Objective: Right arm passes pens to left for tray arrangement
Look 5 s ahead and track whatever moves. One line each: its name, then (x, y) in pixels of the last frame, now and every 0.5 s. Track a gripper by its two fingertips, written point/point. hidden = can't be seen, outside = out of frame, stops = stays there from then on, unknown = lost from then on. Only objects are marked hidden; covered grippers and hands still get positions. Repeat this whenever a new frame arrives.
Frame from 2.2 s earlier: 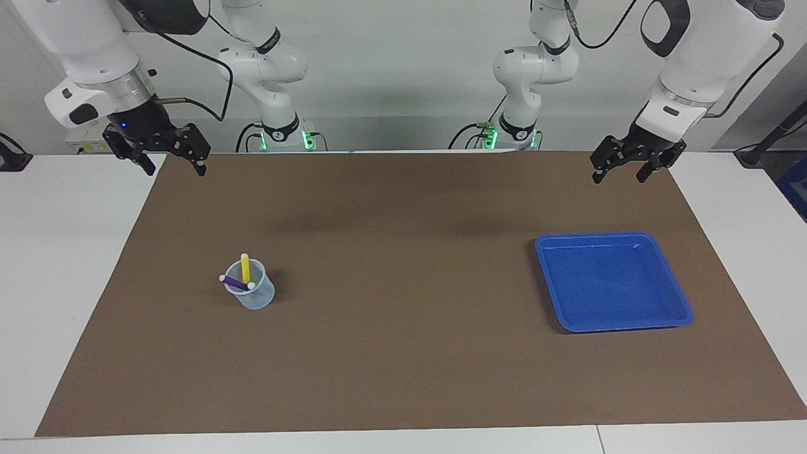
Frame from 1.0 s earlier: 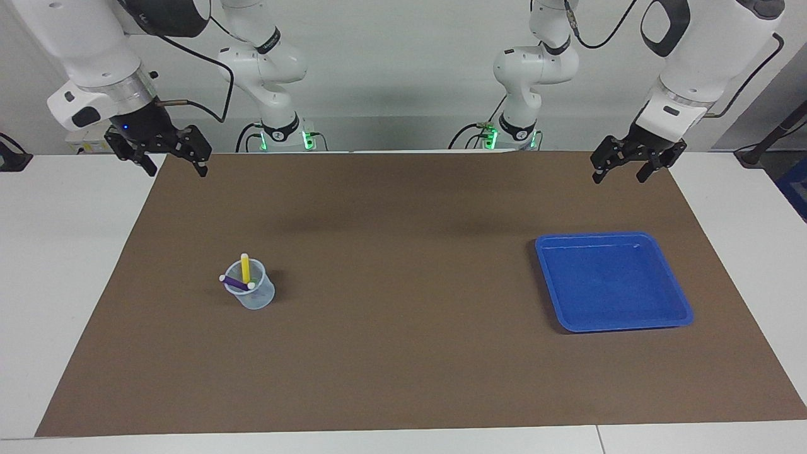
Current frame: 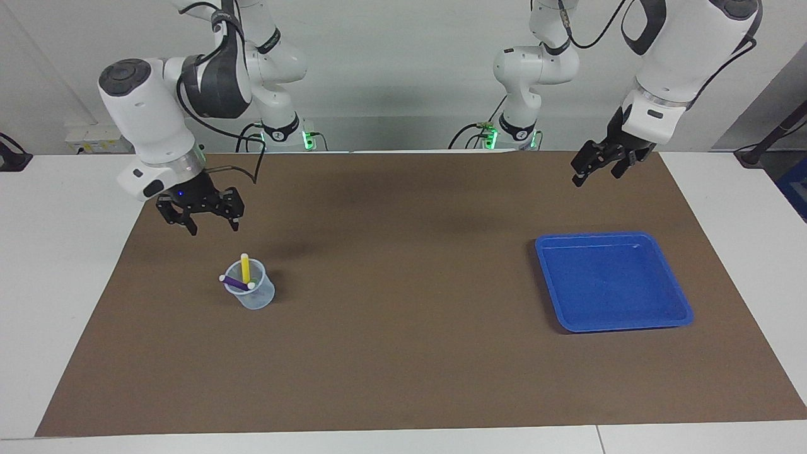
yellow pen: (246, 277) (246, 277) (247, 277) (248, 277) (250, 277) (248, 273) (239, 263) (235, 231) (253, 217) (297, 204) (325, 184)
robot's left gripper: (579, 183)/(615, 175) (573, 185)/(606, 172) (549, 186)/(575, 166) (524, 182)/(544, 159) (496, 189)/(506, 165) (462, 186)/(469, 163) (446, 188)/(447, 165) (423, 185)/(416, 164) (394, 188)/(384, 168) (364, 192)/(354, 173) (351, 202)/(342, 182)
robot's right gripper: (196, 232)/(234, 228) (219, 267)/(250, 261) (233, 268)/(259, 263) (238, 267)/(255, 264) (243, 266)/(250, 265) (242, 265)/(249, 264) (231, 250)/(238, 249) (222, 215)/(230, 213) (244, 192)/(251, 190) (293, 178)/(299, 176) (307, 164)/(313, 161)

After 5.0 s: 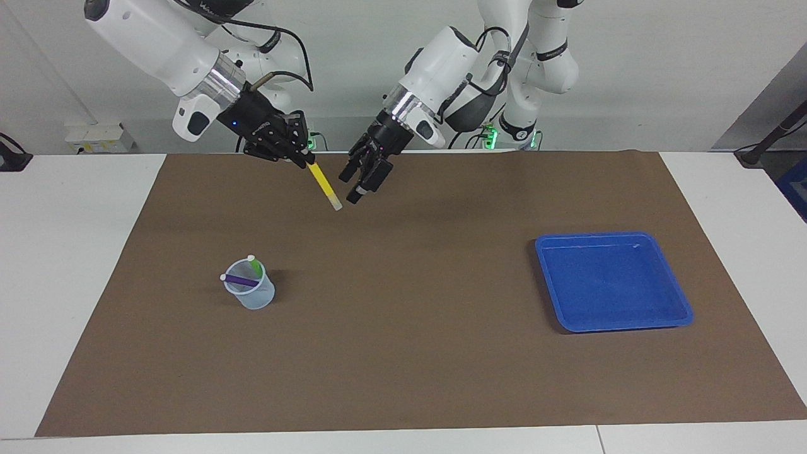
yellow pen: (324, 184) (334, 176) (337, 173) (337, 171) (340, 167) (340, 166) stops
robot's left gripper: (351, 201)/(342, 181) (350, 203)/(341, 183) (345, 202)/(339, 188) (342, 201)/(338, 191) (342, 194)/(339, 183) (340, 188)/(339, 184) stops
robot's right gripper: (306, 165)/(313, 162) (316, 155)/(322, 151) (320, 152)/(326, 149) (320, 152)/(326, 149) (325, 150)/(332, 147) (323, 149)/(329, 146) (322, 149)/(328, 146) (322, 149)/(328, 146) (315, 150)/(329, 143) (288, 149)/(325, 132) (203, 170)/(246, 160)

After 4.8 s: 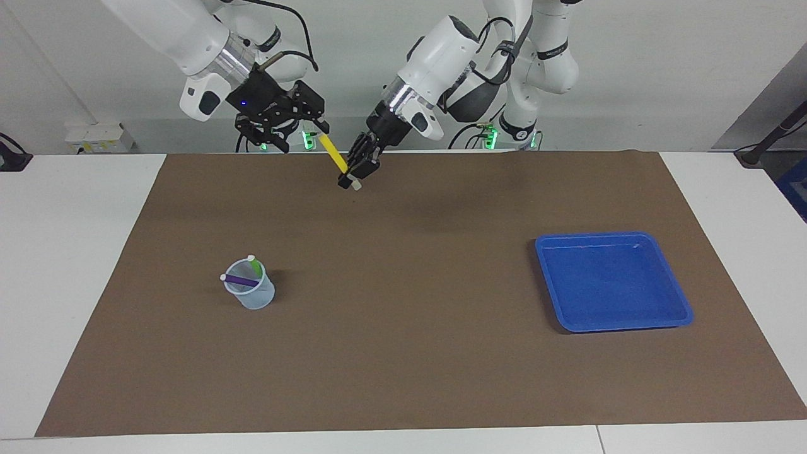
yellow pen: (339, 161) (342, 161) (379, 170) (436, 182) (519, 197) (586, 205) (630, 219) (651, 239) (669, 259) (660, 275) (654, 280)
robot's left gripper: (341, 186)/(340, 182) (345, 186)/(346, 182) (378, 194)/(380, 190) (434, 205)/(438, 201) (519, 221)/(523, 218) (584, 227)/(590, 225) (629, 238)/(636, 236) (661, 264)/(668, 263) (670, 286)/(677, 285) (656, 299)/(663, 298) (654, 300)/(661, 299)
robot's right gripper: (247, 157)/(285, 144) (184, 195)/(228, 186) (184, 235)/(227, 229) (179, 250)/(222, 243) (146, 243)/(190, 239) (137, 228)/(182, 226) (137, 225)/(181, 224) (136, 223)/(179, 222) (132, 222)/(176, 222) (125, 221)/(169, 221) (125, 221)/(169, 221)

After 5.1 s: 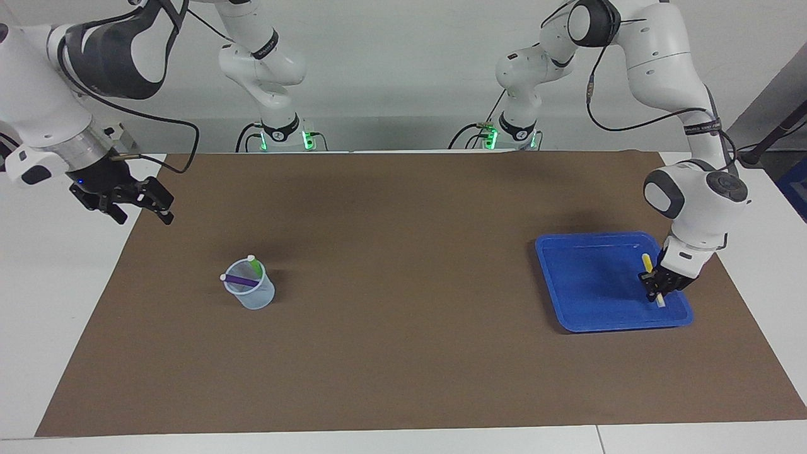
yellow pen: (653, 280) (640, 286) stops
robot's left gripper: (653, 300)/(659, 299) (649, 300)/(661, 298) (641, 298)/(674, 293) (650, 291)/(685, 286) (647, 281)/(681, 274) (633, 260)/(662, 249) (576, 245)/(597, 227) (544, 219)/(559, 196) (495, 207)/(506, 181) (475, 208)/(481, 181) (453, 212)/(454, 185)
robot's right gripper: (125, 221)/(169, 221) (126, 221)/(169, 221) (128, 221)/(172, 221) (128, 220)/(172, 220) (141, 222)/(182, 222) (180, 254)/(214, 252) (221, 271)/(247, 270) (236, 270)/(257, 270) (249, 267)/(268, 266) (247, 265)/(266, 265) (227, 272)/(247, 272)

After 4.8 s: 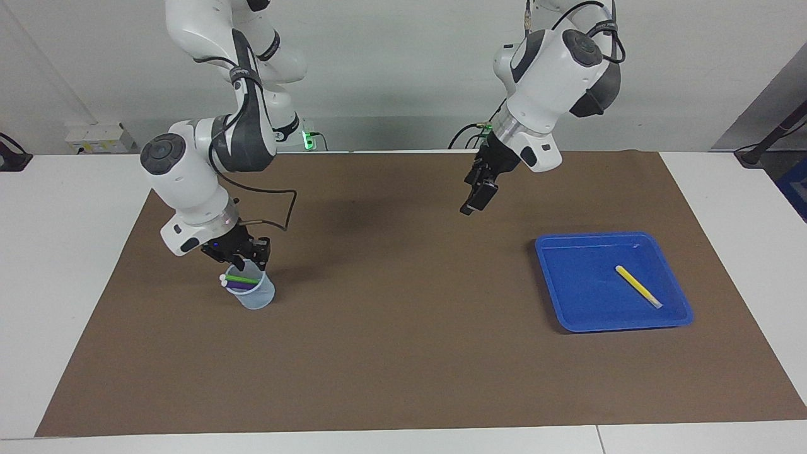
robot's right gripper: (236, 271)/(256, 271) (208, 274)/(229, 274) (202, 278)/(221, 277) (204, 281)/(223, 273) (206, 283)/(223, 272) (212, 283)/(228, 273) (215, 286)/(228, 278) (219, 286)/(231, 278) (222, 285)/(231, 279) (223, 283)/(231, 278) (225, 279)/(232, 274)

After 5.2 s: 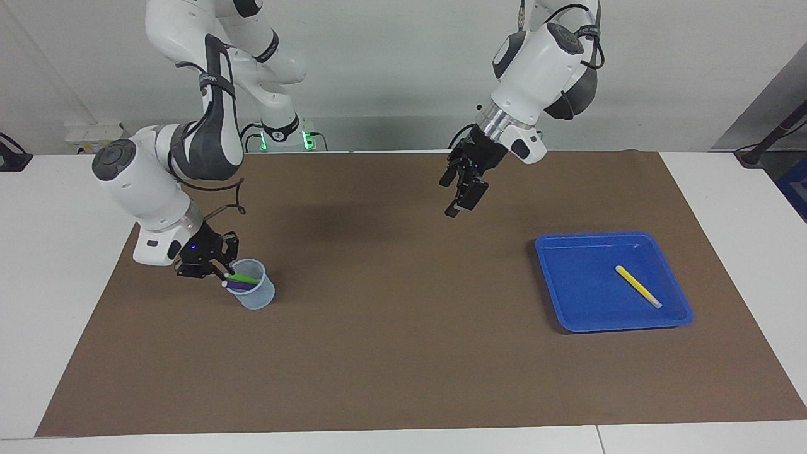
green pen: (246, 279) (245, 278) (243, 270) (232, 257) (220, 249) (247, 245) (276, 241) (282, 240) (305, 236) (321, 232) (331, 227)
robot's left gripper: (451, 215)/(444, 187) (451, 216)/(443, 188) (440, 212)/(430, 186) (432, 210)/(421, 185) (422, 210)/(407, 185) (415, 211)/(399, 187) (404, 224)/(387, 202) (377, 224)/(362, 201) (353, 231)/(341, 207) (339, 235)/(328, 213) (337, 236)/(328, 218)
robot's right gripper: (224, 277)/(231, 273) (222, 272)/(229, 269) (221, 264)/(228, 261) (197, 241)/(206, 237) (193, 231)/(203, 229) (219, 224)/(227, 223) (246, 219)/(254, 217) (258, 216)/(266, 215) (276, 213)/(284, 212) (299, 207)/(307, 206) (307, 204)/(315, 202)

